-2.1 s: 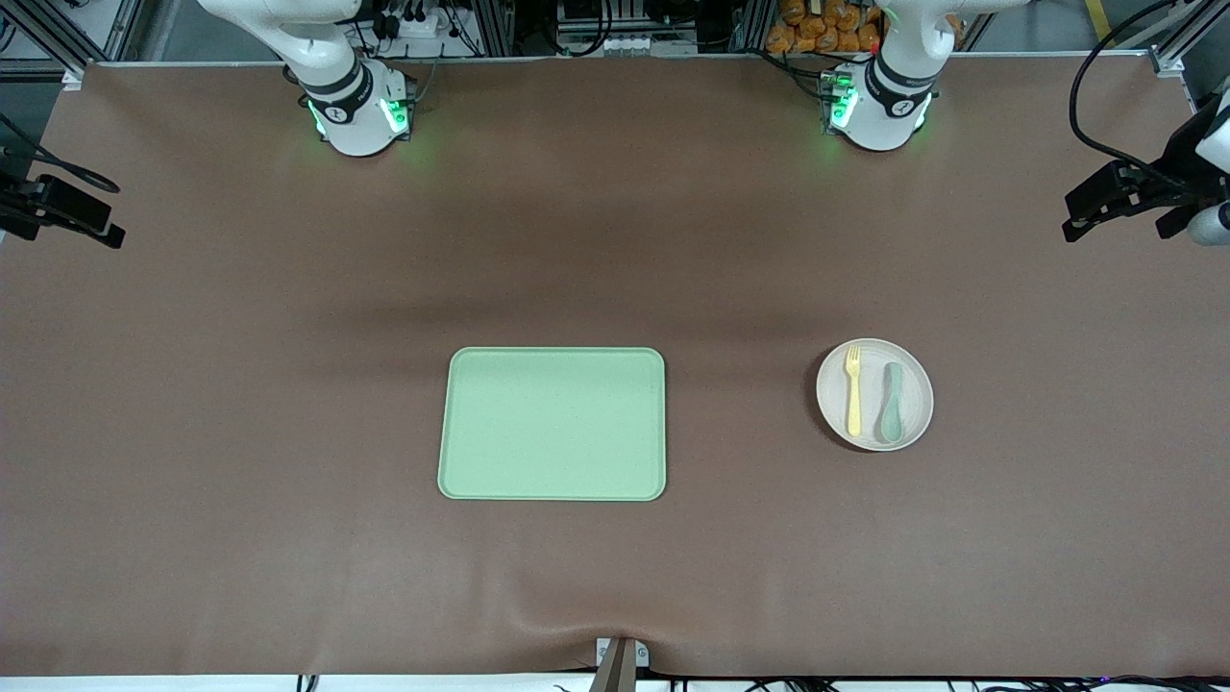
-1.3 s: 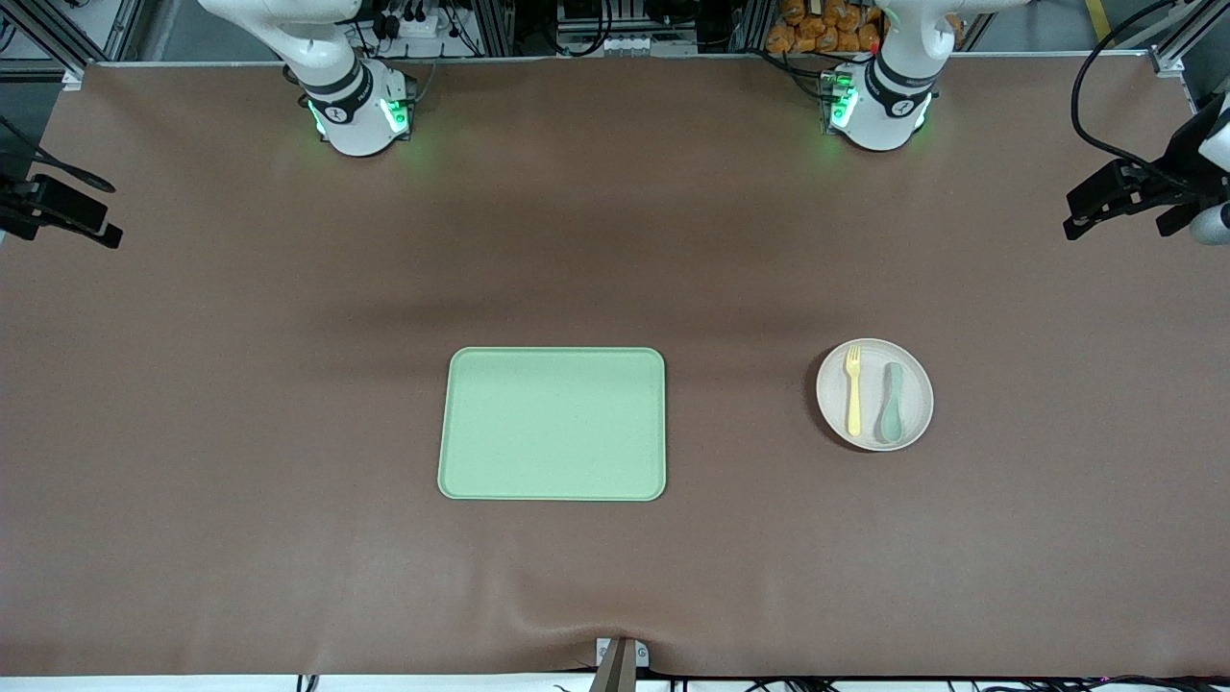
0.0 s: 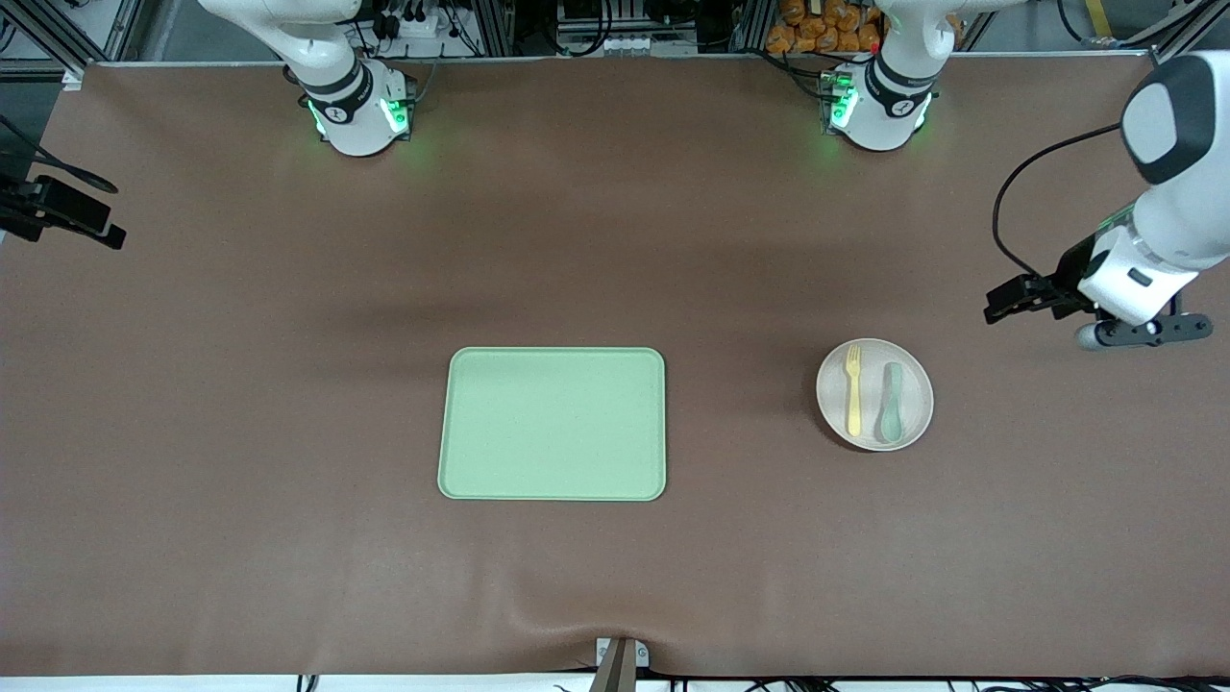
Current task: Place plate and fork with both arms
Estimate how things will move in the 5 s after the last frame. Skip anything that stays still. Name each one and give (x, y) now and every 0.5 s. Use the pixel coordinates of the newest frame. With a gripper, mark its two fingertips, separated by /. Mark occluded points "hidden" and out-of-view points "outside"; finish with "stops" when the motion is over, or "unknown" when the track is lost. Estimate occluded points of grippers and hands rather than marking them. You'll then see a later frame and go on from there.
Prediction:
round beige plate: (874, 394) (874, 394) (874, 394) (874, 394) (874, 394) (874, 394) (874, 394) (874, 394) (874, 394) (870, 404) (830, 416)
yellow fork: (853, 390) (853, 390) (853, 390) (853, 390) (853, 390) (853, 390) (853, 390) (853, 390) (853, 390) (848, 398) (809, 411)
pale green spoon: (892, 402) (892, 402) (892, 402) (892, 402) (892, 402) (892, 402) (892, 402) (892, 402) (892, 402) (889, 411) (851, 425)
robot's left gripper: (989, 319)/(1051, 314) (965, 351)/(1021, 348) (950, 357)/(1002, 354) (942, 371)/(991, 369) (940, 382)/(984, 380) (924, 390)/(957, 388) (919, 390)/(943, 388) (917, 390)/(932, 389) (919, 389)/(925, 389) (921, 396)/(923, 396) (894, 413)/(896, 413)

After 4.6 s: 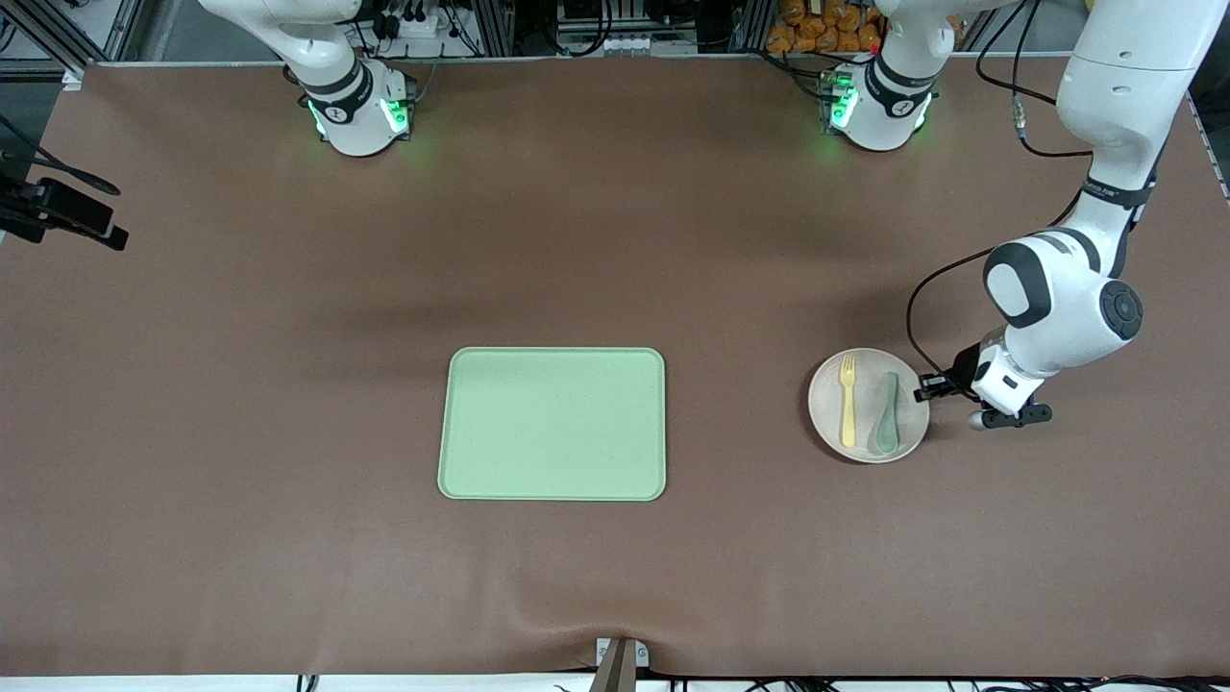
round beige plate: (869, 406) (823, 418) (767, 430) (692, 433) (655, 430) (618, 427) (594, 425) stops
yellow fork: (848, 400) (801, 413) (747, 426) (674, 430) (638, 427) (602, 425) (578, 424) stops
pale green spoon: (888, 413) (843, 427) (789, 439) (715, 439) (678, 436) (641, 433) (616, 430) stops
robot's left gripper: (918, 398)/(920, 398) (888, 416)/(890, 415) (821, 420)/(823, 420) (724, 415)/(726, 415) (669, 409)/(670, 409) (649, 411)/(651, 410) (642, 411)/(646, 410) (640, 418)/(652, 416) (651, 441)/(687, 432) (750, 431)/(802, 417) (880, 395)/(936, 380)
robot's right gripper: (41, 231)/(118, 238) (41, 231)/(118, 238) (44, 231)/(122, 238) (38, 235)/(114, 239) (63, 263)/(135, 267) (97, 292)/(164, 296) (156, 323)/(220, 322) (230, 353)/(295, 347) (325, 391)/(388, 380) (427, 419)/(487, 400) (490, 428)/(537, 410)

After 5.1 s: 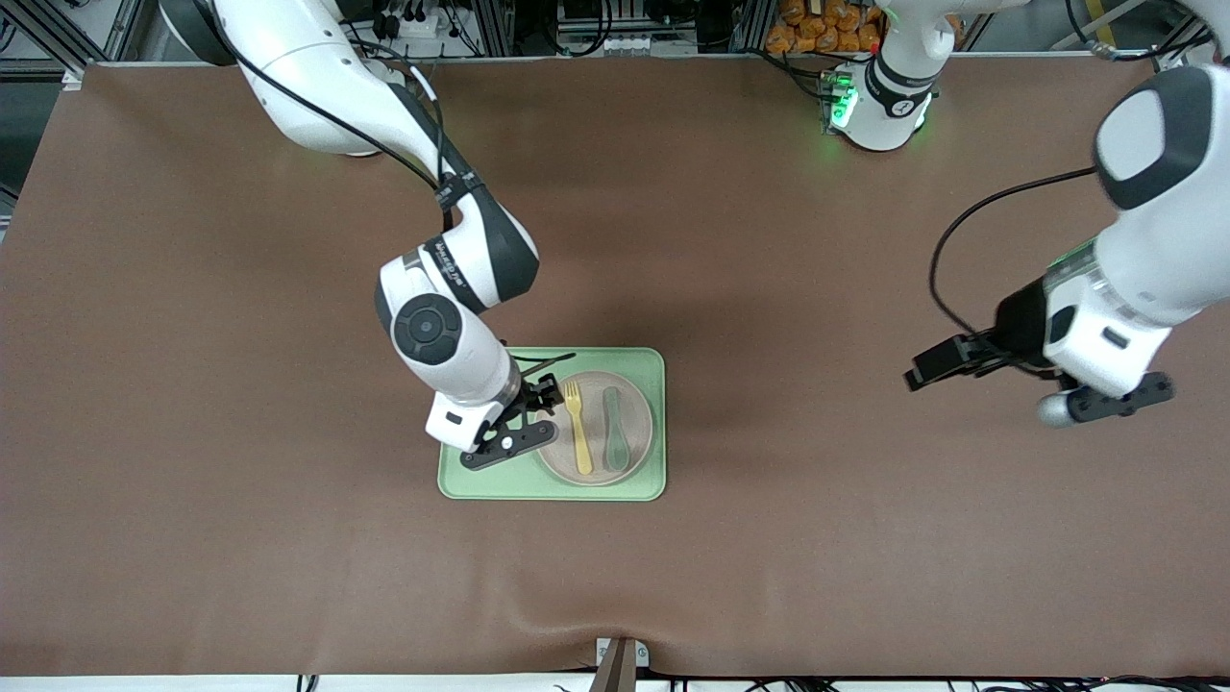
yellow fork: (578, 427) (578, 427) (578, 427) (578, 427) (578, 427) (578, 427) (578, 430) (570, 434) (510, 444) (493, 434) (489, 431)
robot's left gripper: (913, 382)/(973, 369) (1002, 335)/(1072, 326) (1031, 310)/(1104, 305) (1039, 289)/(1115, 283) (1045, 287)/(1122, 281) (1049, 284)/(1128, 278) (1053, 262)/(1134, 256) (1076, 234)/(1159, 230) stops
robot's right gripper: (502, 427)/(547, 410) (532, 428)/(570, 415) (547, 431)/(578, 420) (554, 428)/(580, 418) (560, 424)/(584, 415) (562, 424)/(583, 417) (570, 424)/(577, 422) (561, 428)/(569, 427) (501, 433)/(509, 433) (486, 427)/(493, 426) (483, 424)/(491, 424)

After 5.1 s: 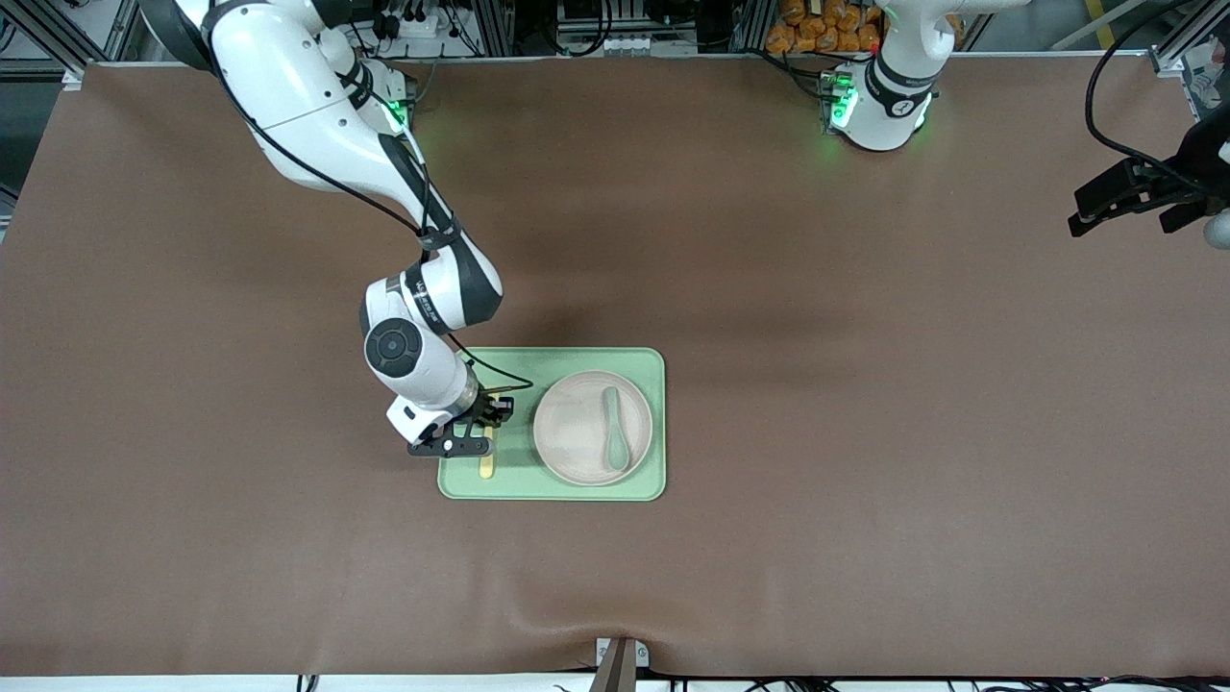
robot's left gripper: (1075, 230)/(1159, 225) (1075, 230)/(1159, 226) (1075, 230)/(1158, 226) (1072, 229)/(1156, 225) (1066, 221)/(1151, 218) (1069, 216)/(1154, 213) (1069, 214)/(1154, 212) (1069, 214)/(1154, 212) (1066, 214)/(1151, 212) (1055, 213)/(1141, 212) (1055, 213)/(1139, 212)
robot's right gripper: (479, 423)/(493, 422) (447, 417)/(495, 416) (340, 407)/(396, 409) (248, 365)/(310, 368) (147, 296)/(217, 299) (100, 218)/(176, 222) (51, 207)/(133, 210) (18, 209)/(104, 212) (29, 215)/(115, 215) (17, 213)/(104, 215) (17, 213)/(104, 215)

